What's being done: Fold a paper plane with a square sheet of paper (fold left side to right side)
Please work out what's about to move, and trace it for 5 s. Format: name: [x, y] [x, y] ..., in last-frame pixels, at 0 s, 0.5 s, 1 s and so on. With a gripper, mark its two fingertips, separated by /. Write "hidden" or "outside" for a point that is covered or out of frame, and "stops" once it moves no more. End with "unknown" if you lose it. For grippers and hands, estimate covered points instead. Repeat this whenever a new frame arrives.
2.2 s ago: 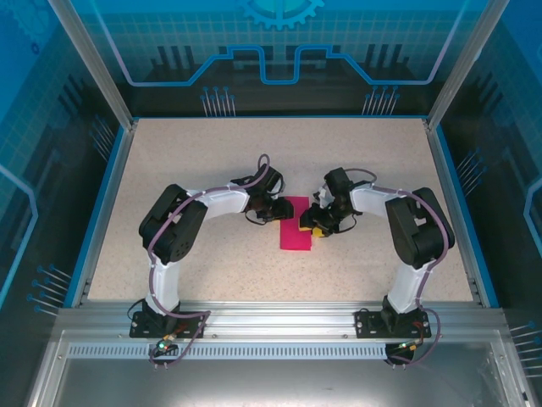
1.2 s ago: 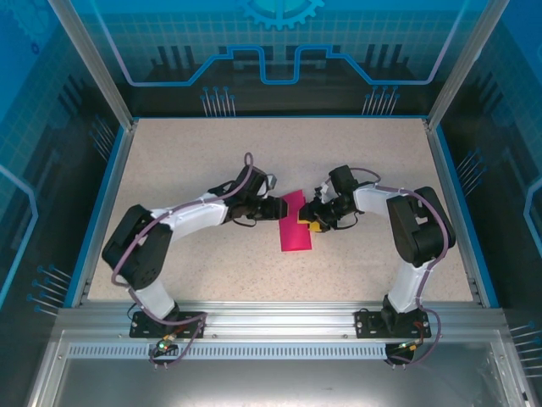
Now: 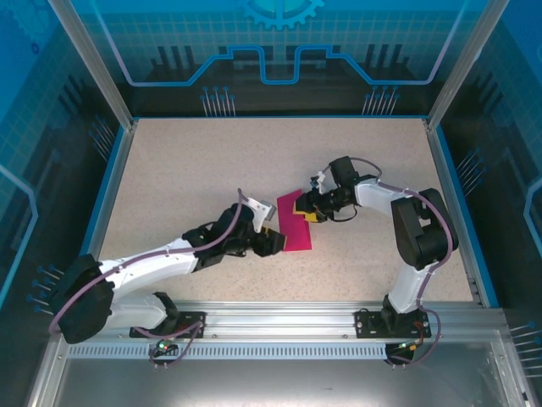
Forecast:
robot's left gripper: [272, 232]/[284, 239] [301, 238]/[318, 248] [295, 235]/[312, 246] [299, 238]/[307, 243] [303, 239]/[303, 239] [297, 240]/[297, 241] [293, 234]/[294, 235] [288, 232]/[289, 232] [281, 232]/[282, 232] [284, 228]/[284, 229] [281, 227]/[282, 227]
robot's right gripper: [294, 212]/[300, 217] [294, 213]/[301, 218] [294, 214]/[301, 220] [293, 215]/[300, 221] [294, 217]/[302, 223] [301, 203]/[311, 210] [316, 239]/[317, 239] [303, 246]/[304, 246] stops

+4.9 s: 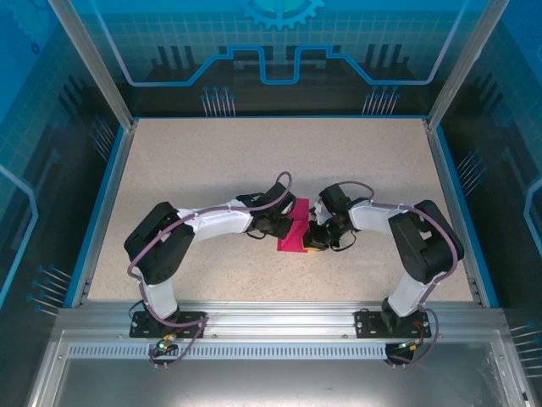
robot's right gripper: [304, 248]/[305, 248] [304, 248]/[305, 248] [304, 248]/[305, 248] [304, 248]/[305, 248] [303, 248]/[304, 248] [303, 248]/[304, 248] [299, 232]/[300, 232] [292, 218]/[293, 218] [295, 223]/[296, 224] stops

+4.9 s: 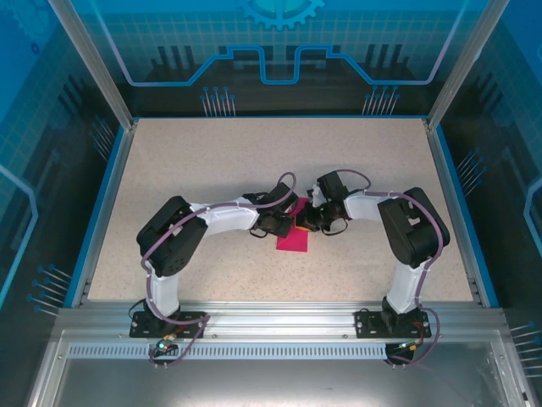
robot's left gripper: [280, 227]/[281, 228] [277, 218]/[286, 221] [285, 236]/[293, 238] [281, 244]/[288, 246] [281, 246]/[286, 248] [276, 252]/[280, 253] [270, 251]/[275, 251] [282, 246]/[287, 246] stops
robot's right gripper: [296, 226]/[297, 227] [296, 226]/[297, 226] [296, 226]/[297, 227] [296, 226]/[297, 227] [296, 226]/[297, 227] [296, 228]/[297, 228] [296, 228]/[297, 228] [296, 228]/[297, 228] [296, 228]/[297, 228] [287, 238]/[288, 238] [288, 240]/[289, 241]

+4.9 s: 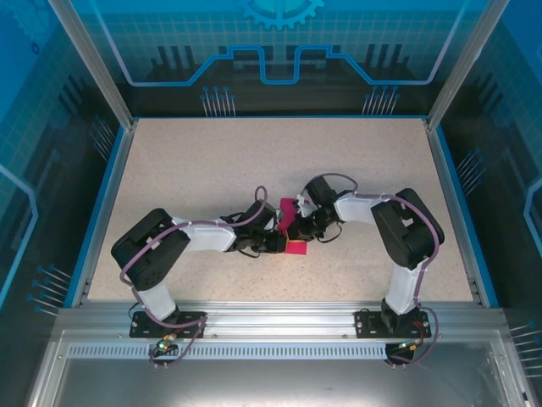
robot's left gripper: [281, 247]/[284, 247] [281, 247]/[284, 247] [282, 247]/[284, 247] [282, 246]/[284, 246] [280, 247]/[283, 247] [279, 246]/[283, 247] [289, 238]/[292, 238] [282, 244]/[285, 245] [270, 254]/[273, 254] [264, 234]/[273, 233] [278, 223]/[287, 223]
robot's right gripper: [288, 240]/[289, 240] [291, 239]/[291, 239] [300, 232]/[301, 232] [309, 226]/[310, 226] [306, 218]/[307, 218] [297, 231]/[298, 232] [297, 231]/[298, 232] [297, 231]/[298, 232] [297, 232]/[298, 232] [302, 205]/[314, 207] [310, 217]/[326, 221]

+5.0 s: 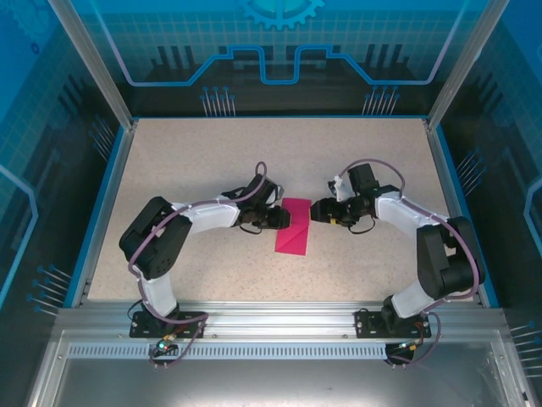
red paper sheet: [293, 226] [293, 226] [293, 226] [296, 211] [301, 167] [287, 170] [288, 172] [270, 192] [266, 209] [273, 223] [276, 226]
robot's left gripper: [278, 223]/[287, 223] [278, 223]/[279, 223] [278, 223]/[278, 224] [256, 214]/[275, 213] [258, 189]/[276, 189] [274, 185]/[279, 187] [275, 186]/[276, 187] [265, 203]/[266, 203] [266, 217]/[267, 217] [279, 232]/[282, 233] [279, 212]/[299, 214]
robot's right gripper: [310, 217]/[326, 221] [307, 222]/[320, 226] [296, 221]/[305, 224] [305, 205]/[305, 205] [309, 170]/[310, 170] [299, 178]/[299, 178] [300, 179]/[299, 178] [330, 173]/[343, 172] [372, 198]/[391, 201] [372, 209]/[390, 212] [343, 211]/[358, 214]

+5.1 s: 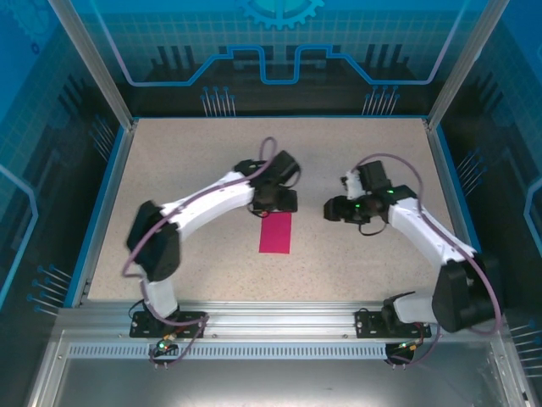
robot's left gripper: [267, 209]/[289, 208] [240, 224]/[262, 216] [246, 227]/[266, 219] [256, 228]/[272, 221] [261, 229]/[274, 224] [261, 230]/[271, 225] [259, 232]/[270, 227] [262, 231]/[272, 227] [264, 232]/[269, 230] [267, 229]/[267, 229] [268, 231]/[269, 231]
robot's right gripper: [326, 214]/[340, 216] [281, 201]/[291, 201] [281, 206]/[291, 207] [282, 207]/[291, 206] [282, 207]/[291, 206] [283, 207]/[291, 206] [283, 207]/[291, 206] [283, 207]/[291, 206] [282, 207]/[291, 206] [288, 211]/[300, 209] [280, 261]/[292, 245]

